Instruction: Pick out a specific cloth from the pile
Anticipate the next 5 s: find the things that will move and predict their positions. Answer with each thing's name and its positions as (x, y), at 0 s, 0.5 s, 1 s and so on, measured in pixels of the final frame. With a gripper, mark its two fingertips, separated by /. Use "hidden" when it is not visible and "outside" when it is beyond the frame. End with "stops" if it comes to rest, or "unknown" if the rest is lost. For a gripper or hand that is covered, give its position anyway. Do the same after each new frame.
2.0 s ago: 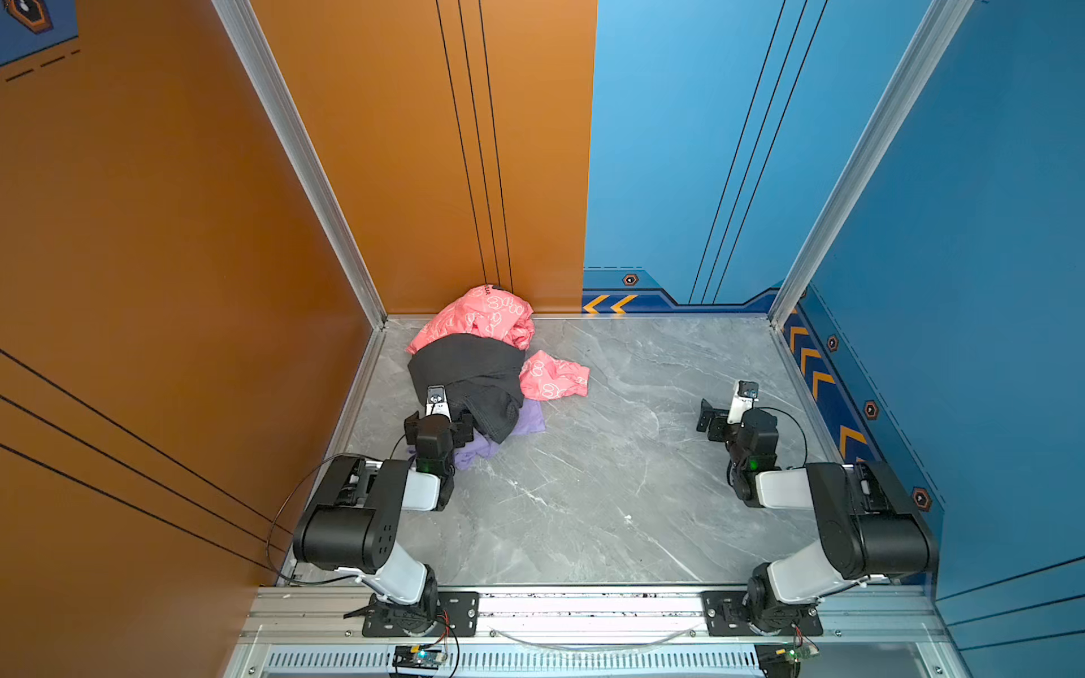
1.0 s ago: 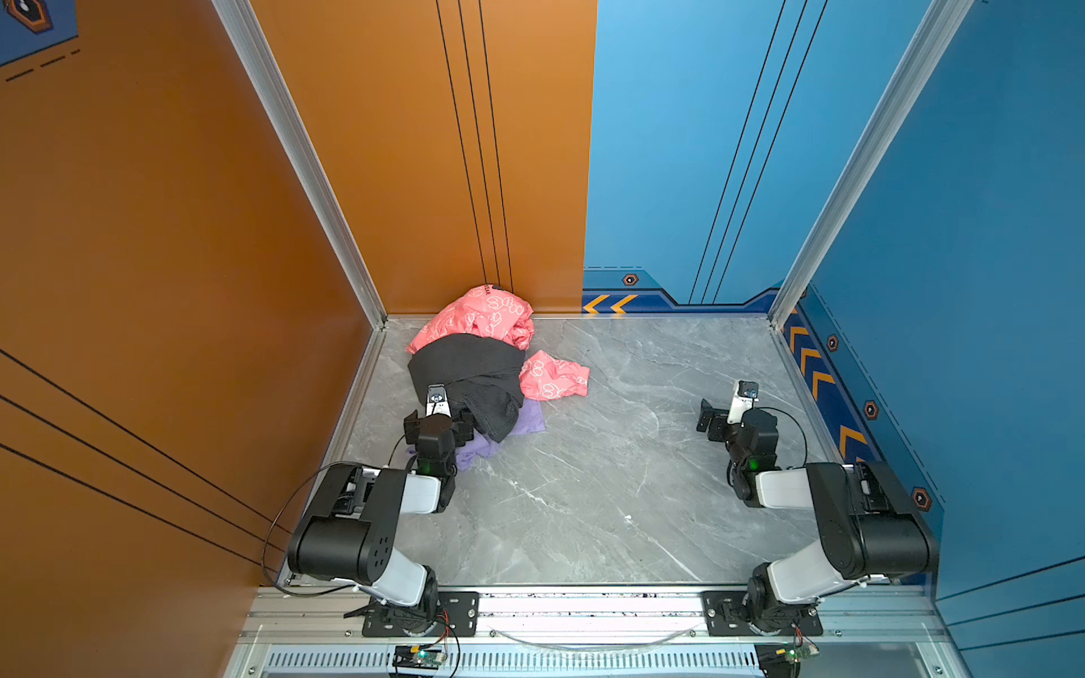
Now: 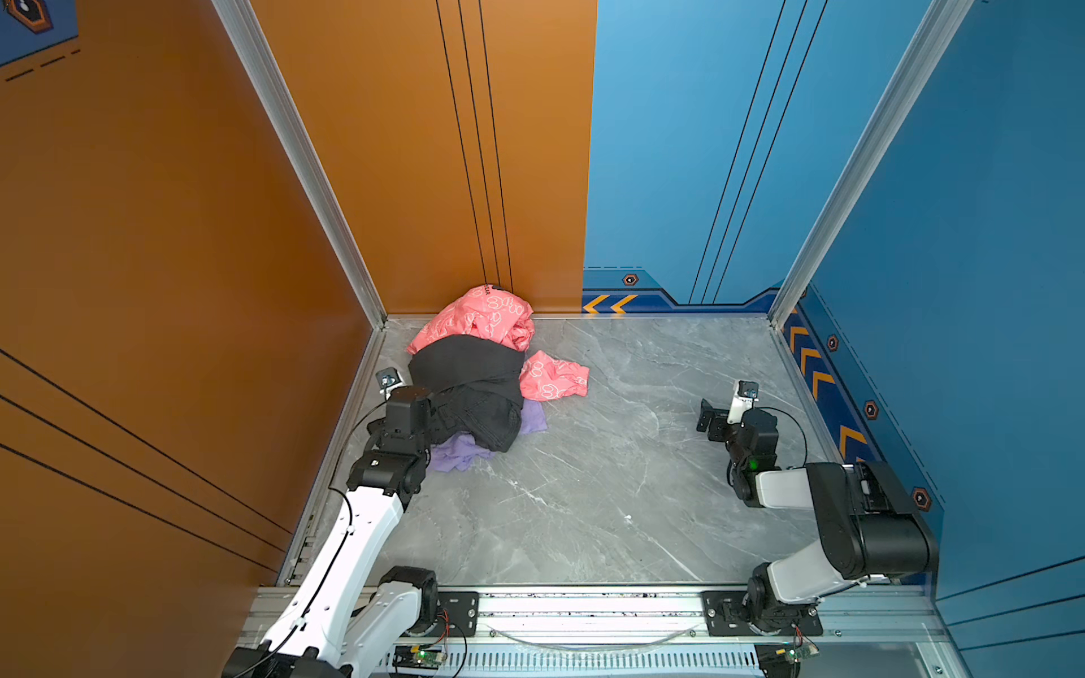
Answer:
purple cloth: (485, 425) (485, 425) (485, 425) (485, 425) (485, 425) (483, 425) (472, 408) (460, 390) (452, 373) (456, 357) (460, 341)
black cloth: (470, 386) (470, 386) (470, 386) (470, 386) (470, 386) (470, 386) (470, 376) (471, 366) (472, 355) (476, 339) (481, 323)
robot's left gripper: (392, 420)/(438, 401) (413, 457)/(445, 427) (447, 456)/(462, 436) (459, 446)/(461, 444) (452, 442)/(453, 441) (439, 432)/(440, 431) (419, 398)/(420, 397) (400, 372)/(401, 371) (399, 332)/(400, 331) (408, 287)/(409, 286) (414, 244)/(416, 243)
robot's right gripper: (704, 402)/(744, 406) (704, 402)/(744, 406) (704, 402)/(744, 406) (704, 402)/(744, 406) (695, 400)/(736, 399) (655, 397)/(693, 384) (624, 398)/(659, 380) (606, 392)/(638, 370) (600, 402)/(631, 379) (601, 399)/(634, 376) (614, 395)/(651, 374)

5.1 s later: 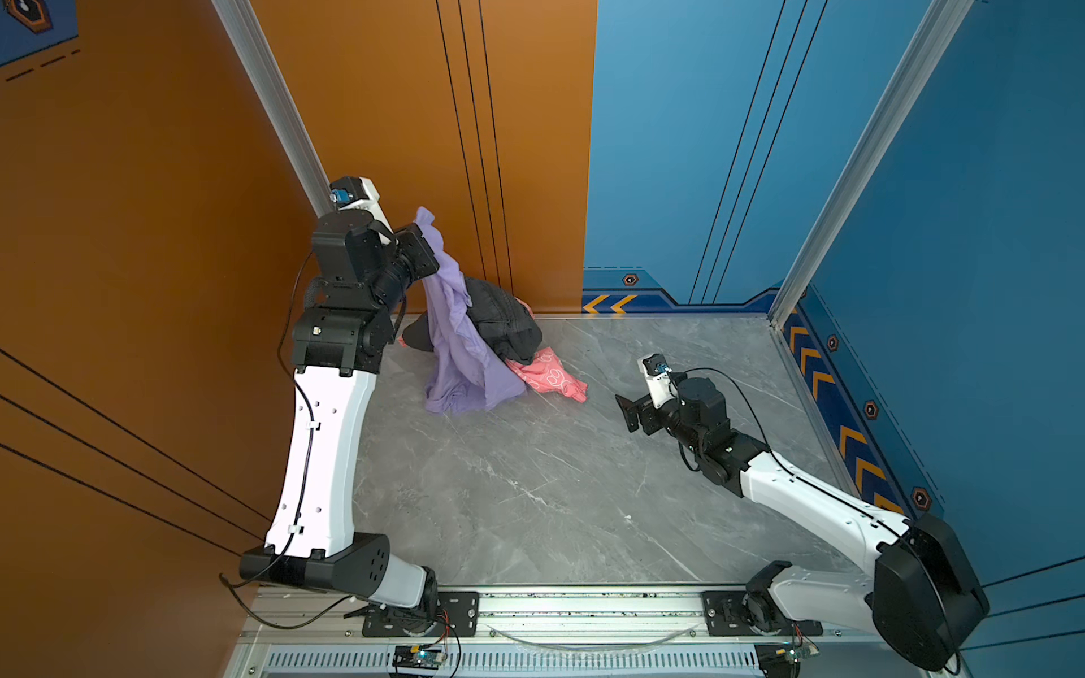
purple cloth: (461, 337) (473, 307) (541, 425) (544, 435) (547, 445) (549, 453) (535, 446) (498, 429) (470, 407) (481, 349) (518, 330)
black cloth: (481, 320) (514, 325) (498, 373) (495, 377) (492, 381) (490, 385) (489, 380) (486, 370) (458, 383) (451, 388) (461, 382)
pink patterned cloth: (509, 351) (517, 359) (492, 351) (494, 352) (496, 353) (498, 354) (502, 356) (510, 359) (514, 398) (509, 410) (507, 411)
robot's left gripper: (416, 231)/(417, 230) (459, 172)/(461, 172) (546, 331)/(583, 334) (477, 413)/(520, 404) (462, 474)/(494, 452) (483, 471)/(500, 454) (489, 445)/(490, 444) (467, 380)/(468, 380) (452, 324)/(453, 323) (463, 259)/(464, 259) (514, 205)/(515, 204)
robot's right gripper: (617, 397)/(655, 376) (624, 387)/(663, 369) (633, 383)/(674, 368) (644, 393)/(686, 382) (627, 399)/(666, 384) (600, 411)/(635, 389) (593, 416)/(625, 393) (584, 408)/(616, 384) (581, 405)/(612, 380) (584, 398)/(617, 374) (601, 387)/(638, 365)

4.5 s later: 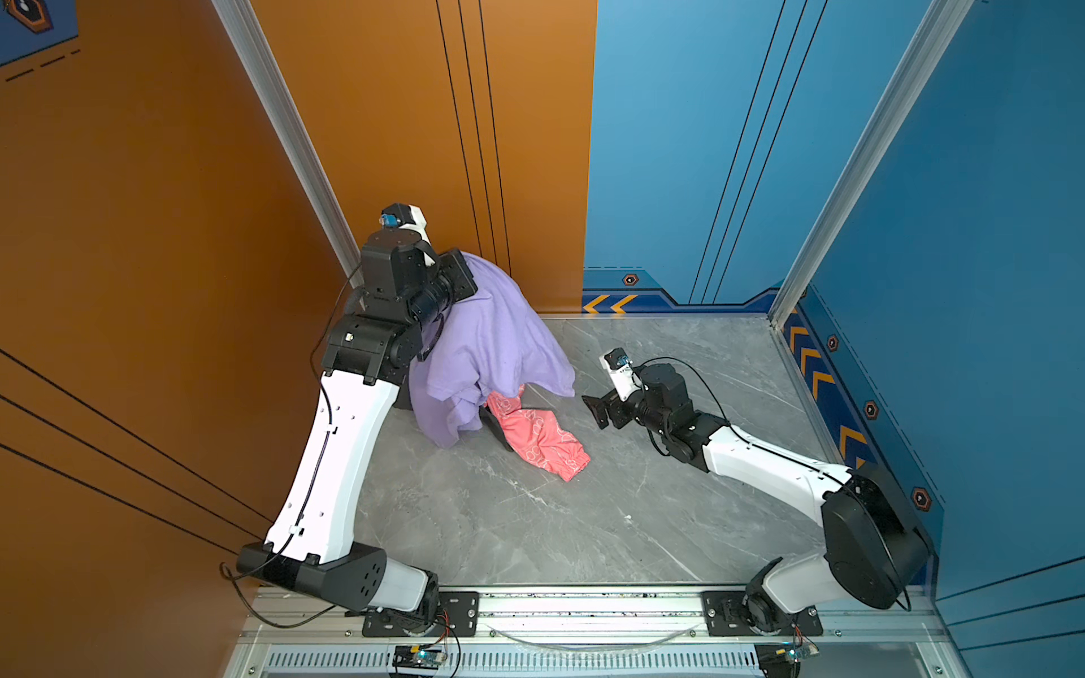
purple cloth: (481, 349) (518, 330) (554, 310) (584, 351) (614, 392) (612, 393) (613, 393) (619, 386) (683, 319) (729, 276) (729, 300)
black cloth: (451, 388) (461, 382) (471, 376) (495, 380) (519, 383) (517, 383) (514, 383) (512, 383) (531, 380) stops
robot's left gripper: (463, 260)/(464, 259) (514, 205)/(515, 204) (592, 207)/(592, 206) (636, 283)/(654, 275) (569, 271)/(609, 268) (512, 290)/(558, 289) (479, 299)/(526, 294) (463, 295)/(510, 287) stops
robot's right gripper: (584, 398)/(617, 374) (601, 387)/(637, 365) (640, 372)/(684, 360) (675, 370)/(722, 368) (658, 364)/(701, 366) (614, 373)/(642, 375) (618, 378)/(619, 378) (645, 337)/(645, 337) (706, 250)/(707, 250) (761, 198)/(762, 198) (764, 226)/(764, 226)

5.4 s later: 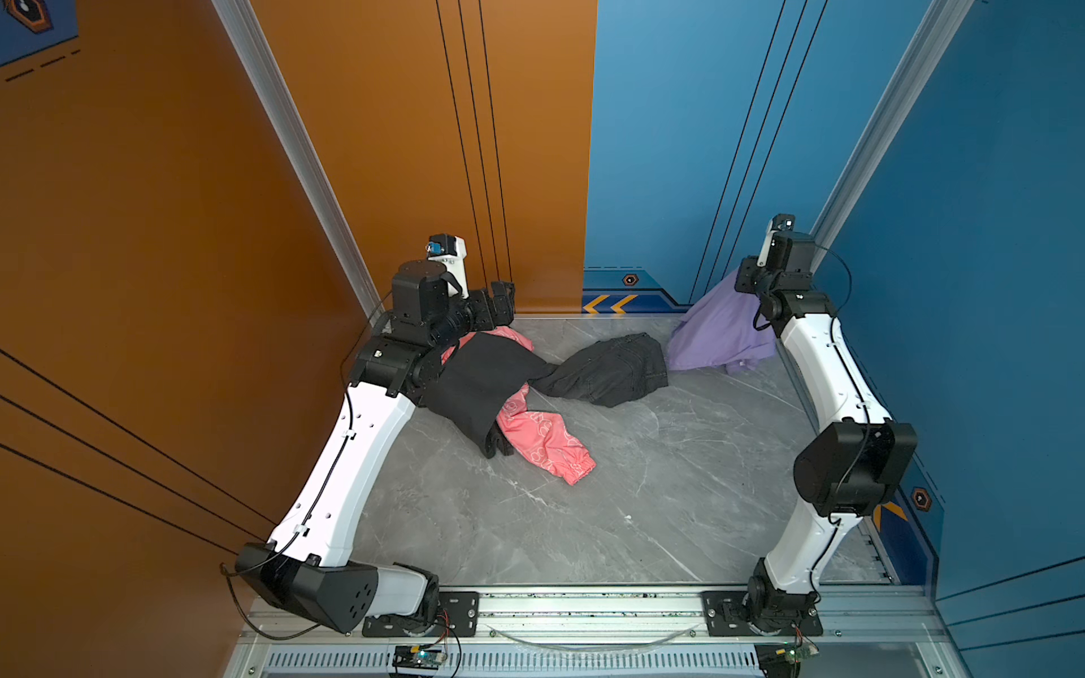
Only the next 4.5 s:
purple cloth: (724, 329) (717, 363) stops
robot's left gripper: (466, 292)/(513, 287) (468, 292)/(514, 288) (462, 314)/(507, 309) (411, 370)/(458, 359) (399, 408)/(445, 401) (399, 426)/(442, 417) (414, 412)/(455, 407) stops
robot's right gripper: (749, 263)/(765, 264) (737, 252)/(783, 258) (731, 274)/(778, 278) (724, 362)/(768, 369) (728, 396)/(770, 405) (719, 404)/(760, 410) (718, 399)/(758, 406) (697, 407)/(735, 408) stops

